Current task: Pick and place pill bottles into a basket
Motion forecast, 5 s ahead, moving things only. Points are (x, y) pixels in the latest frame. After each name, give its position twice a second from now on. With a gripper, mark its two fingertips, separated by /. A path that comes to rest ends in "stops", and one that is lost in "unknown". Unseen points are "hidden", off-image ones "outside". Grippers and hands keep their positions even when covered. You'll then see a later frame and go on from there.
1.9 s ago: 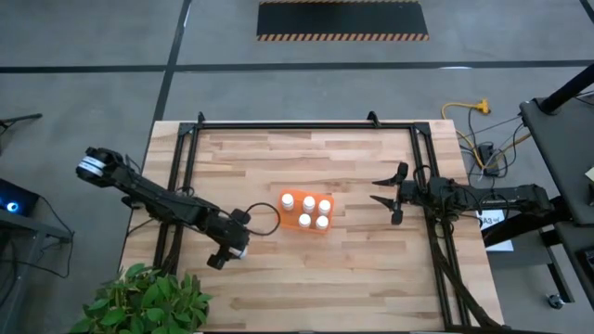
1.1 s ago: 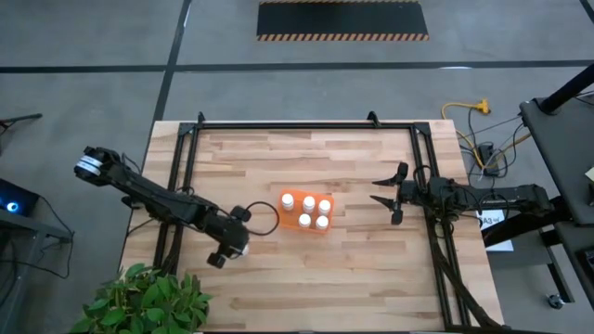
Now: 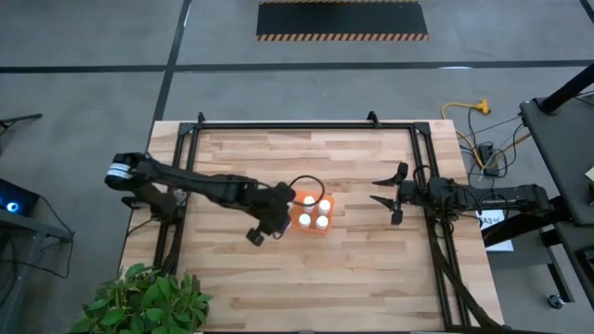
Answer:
robot's left gripper: (289, 218)/(284, 226) (290, 209)/(285, 217) (292, 214)/(287, 221) (294, 214)/(289, 222) (298, 208)/(291, 220) (305, 205)/(300, 219) (296, 195)/(291, 210) (267, 186)/(265, 202) (253, 184)/(251, 201) (234, 183)/(231, 200) (223, 176)/(222, 193)

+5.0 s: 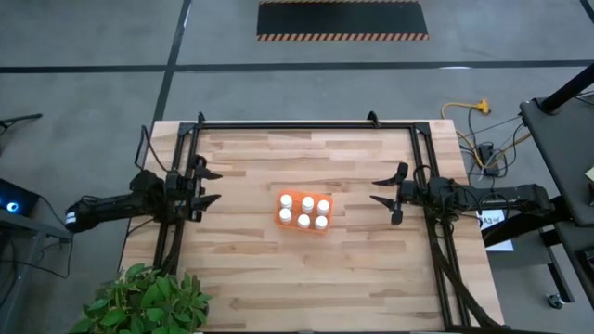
robot's left gripper: (223, 176)/(222, 193) (232, 183)/(232, 199) (238, 183)/(239, 198) (240, 186)/(241, 200) stops

